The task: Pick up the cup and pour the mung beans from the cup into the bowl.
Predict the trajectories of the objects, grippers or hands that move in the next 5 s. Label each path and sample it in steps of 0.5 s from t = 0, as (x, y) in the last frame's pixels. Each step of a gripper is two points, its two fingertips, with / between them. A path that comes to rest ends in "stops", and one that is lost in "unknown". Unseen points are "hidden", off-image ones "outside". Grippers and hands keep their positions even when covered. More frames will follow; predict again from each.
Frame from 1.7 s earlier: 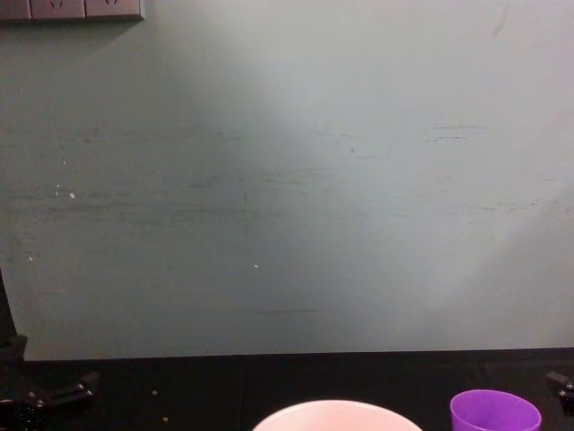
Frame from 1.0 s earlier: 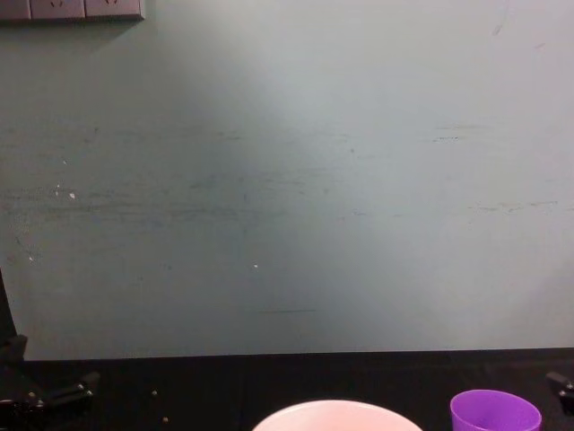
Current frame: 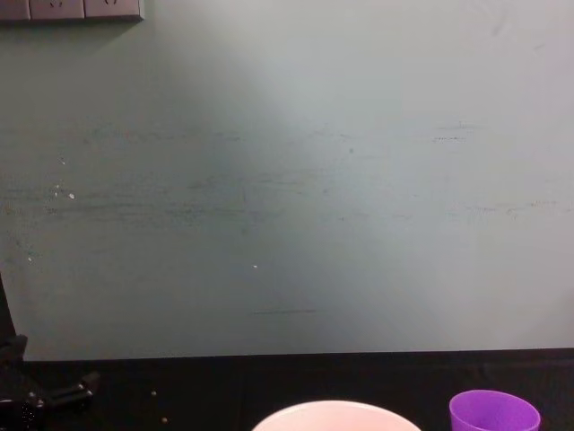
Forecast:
purple plastic cup: (495, 420) (495, 420) (493, 420) (488, 418) (490, 418) (506, 372) (520, 274) (525, 233) stops
right gripper: outside outside (458, 429)/(535, 413) (442, 427)/(516, 398) (445, 424)/(516, 401) (463, 354)/(535, 333) (476, 248)/(546, 235) (481, 206)/(549, 196) stops

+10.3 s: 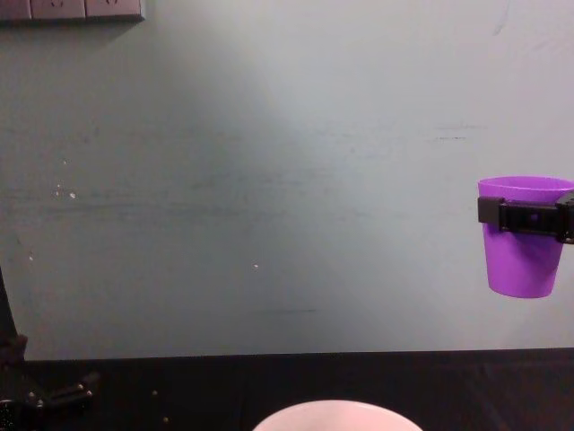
purple plastic cup: (525, 235) (507, 242) (460, 320) (444, 328) (430, 332) (419, 337) (417, 345) (415, 352) (413, 348) (431, 326) (450, 303)
mung beans: hidden hidden hidden hidden hidden (424, 352) (408, 369) (396, 387) (390, 392) hidden hidden
right gripper: (480, 209)/(549, 199) (464, 216)/(529, 202) (418, 339)/(452, 271) (409, 362)/(425, 281) (401, 373)/(404, 292) (397, 382)/(385, 301) (408, 386)/(375, 307) (405, 397)/(364, 322) (404, 393)/(363, 320) (414, 367)/(396, 290) (424, 341)/(429, 260)

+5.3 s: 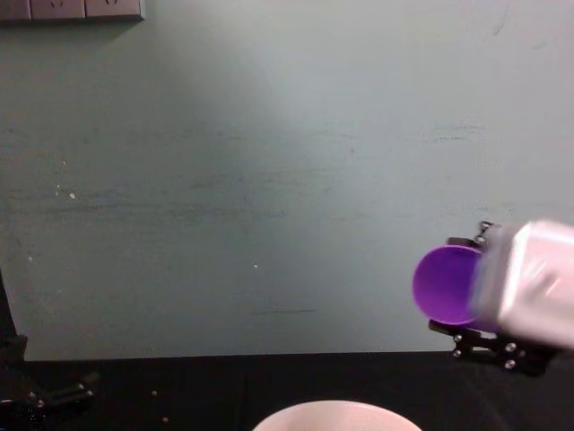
purple plastic cup: (461, 290) (495, 360) (499, 398) (497, 409) (495, 413) (495, 417) stops
right gripper: (430, 325)/(448, 242) (453, 357)/(514, 313) (456, 396)/(528, 365) (451, 412)/(529, 379) (448, 418)/(529, 383) outside outside outside outside outside outside

